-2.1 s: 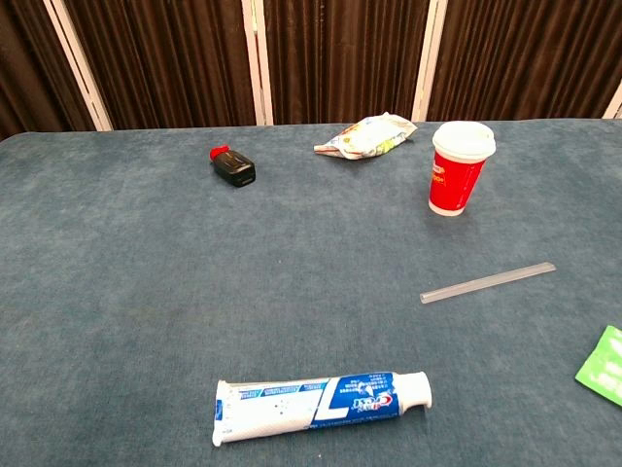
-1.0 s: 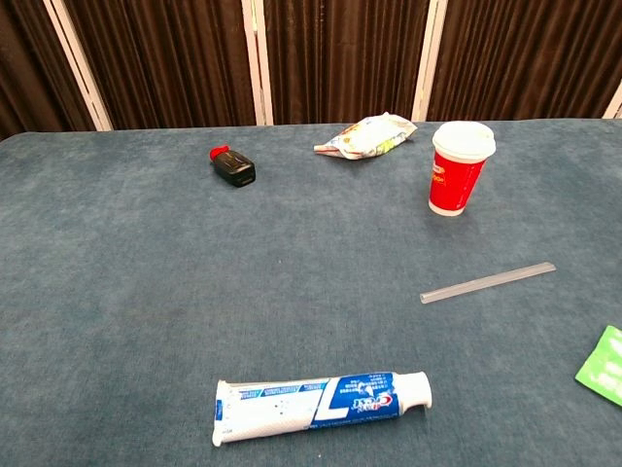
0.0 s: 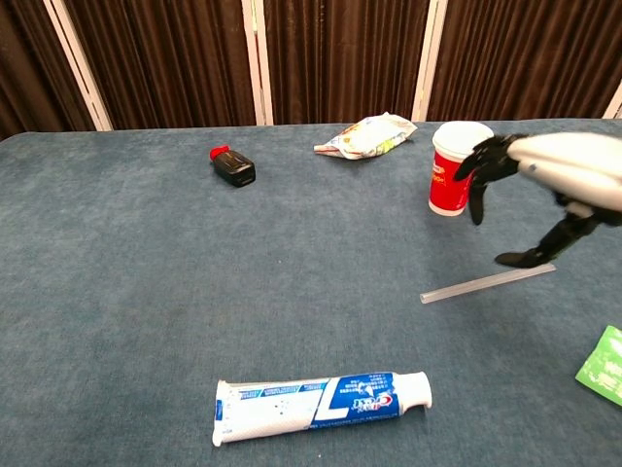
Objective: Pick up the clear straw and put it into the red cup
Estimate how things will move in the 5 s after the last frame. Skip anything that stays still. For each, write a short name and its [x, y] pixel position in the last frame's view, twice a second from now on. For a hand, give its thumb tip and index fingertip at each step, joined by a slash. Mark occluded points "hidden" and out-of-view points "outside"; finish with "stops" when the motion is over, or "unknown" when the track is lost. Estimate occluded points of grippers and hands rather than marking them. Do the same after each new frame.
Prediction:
clear plastic straw: [489, 282] [489, 282] [489, 282] [489, 282] [489, 282] [488, 280] [487, 279] [494, 267] [521, 224] [576, 112] [592, 3]
five-fingered robot hand: [496, 260]/[477, 224] [472, 272]/[463, 246] [471, 280]/[468, 260] [479, 291]/[472, 271] [479, 291]/[471, 272] [476, 288]/[471, 277] [477, 285]/[474, 278] [484, 273]/[480, 267] [514, 227]/[508, 219] [570, 136]/[567, 125] outside

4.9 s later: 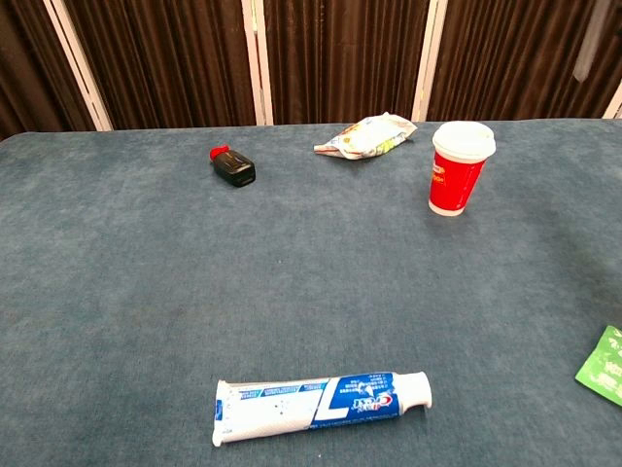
clear plastic straw: [604, 3] [545, 4] [524, 16] [514, 40] [517, 54] [512, 58] [508, 64] [505, 66] [510, 64] [518, 60] [526, 64]
five-fingered robot hand: outside [555, 0]/[552, 0] [533, 4]/[533, 4] [520, 22]/[523, 22] [522, 37]/[526, 36] [517, 41]/[521, 40] [511, 54]/[515, 53] [503, 59]/[509, 57] [508, 56]/[514, 54] [519, 47]/[525, 46] [526, 53]/[532, 52]

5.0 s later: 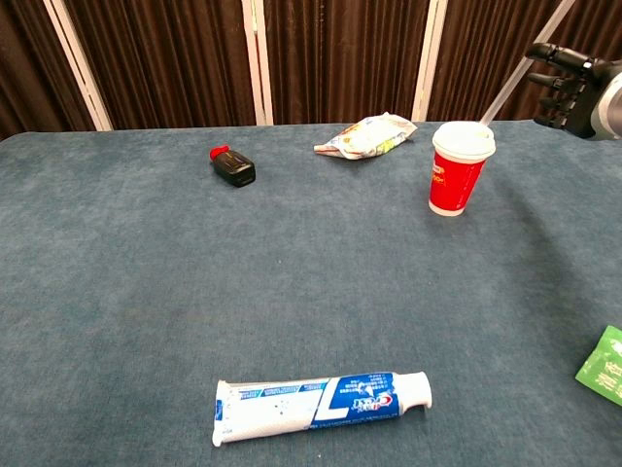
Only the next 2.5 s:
clear plastic straw: [526, 64] [531, 66] [477, 143] stops
five-fingered robot hand: [526, 53]/[532, 52] [527, 60]/[534, 58] [507, 68]/[518, 70] [522, 52]/[531, 54] outside outside

